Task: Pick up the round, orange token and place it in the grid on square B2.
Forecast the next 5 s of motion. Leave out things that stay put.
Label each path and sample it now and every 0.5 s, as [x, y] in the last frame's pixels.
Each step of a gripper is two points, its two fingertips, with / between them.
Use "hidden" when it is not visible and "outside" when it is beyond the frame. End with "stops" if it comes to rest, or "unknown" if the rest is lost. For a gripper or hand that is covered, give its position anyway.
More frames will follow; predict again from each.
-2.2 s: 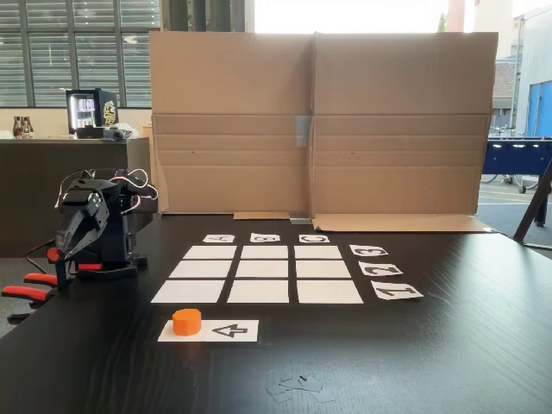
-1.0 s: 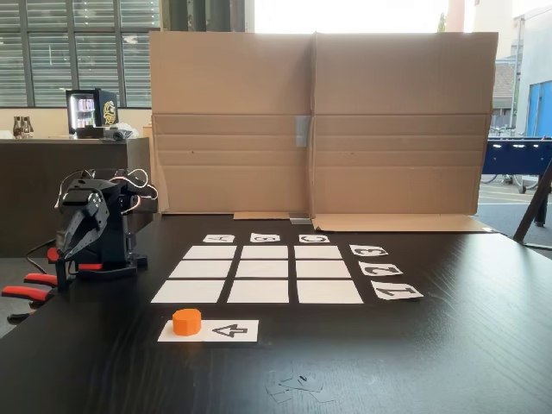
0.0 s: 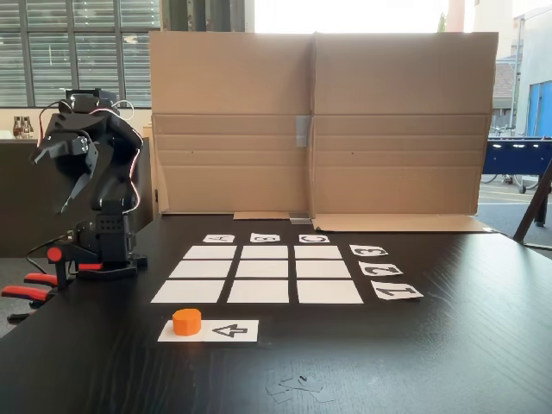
orange token: [186, 323] [186, 323] [186, 323] [186, 323] [186, 323] [186, 323] [186, 323] [186, 322] [183, 308] [196, 257] [239, 183]
black robot gripper: [60, 213]/[35, 162] [85, 237]/[72, 200] [109, 261]/[108, 237] [133, 285]/[145, 275] [154, 298]/[177, 299] [169, 303]/[198, 305] [179, 310]/[208, 314] [180, 314]/[203, 323] [178, 304]/[188, 316] [191, 258]/[203, 261] [232, 192]/[250, 180]

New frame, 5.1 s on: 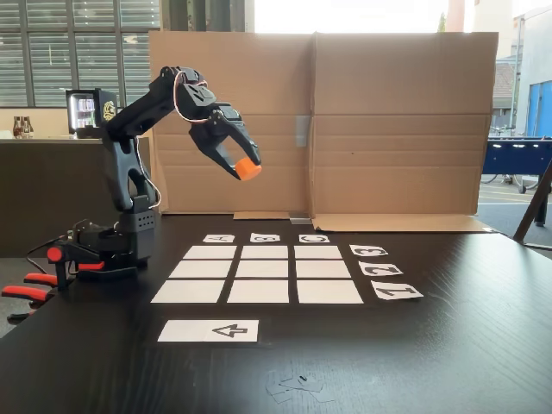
orange token: [248, 168] [265, 174] [266, 210] [261, 232] [256, 255] [258, 263] [262, 262] stops
black robot gripper: [240, 179]/[260, 164] [258, 183]/[277, 171] [257, 216]/[278, 210] [252, 237]/[273, 234] [248, 258]/[268, 258] [249, 265]/[270, 267] [254, 256]/[293, 237] [260, 233]/[291, 174] [138, 220]/[140, 175] [78, 239]/[72, 225] [66, 257]/[61, 252]

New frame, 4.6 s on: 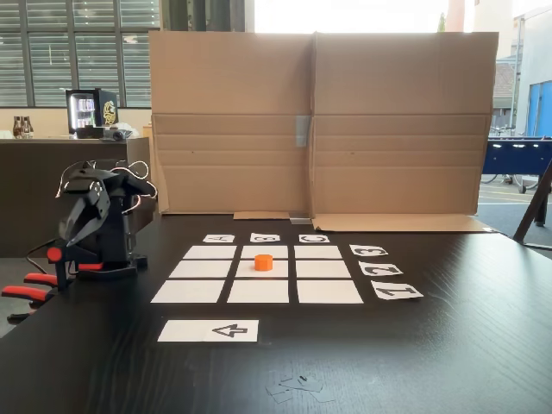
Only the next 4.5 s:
black robot gripper: [69, 245]/[63, 237] [66, 260]/[60, 256] stops

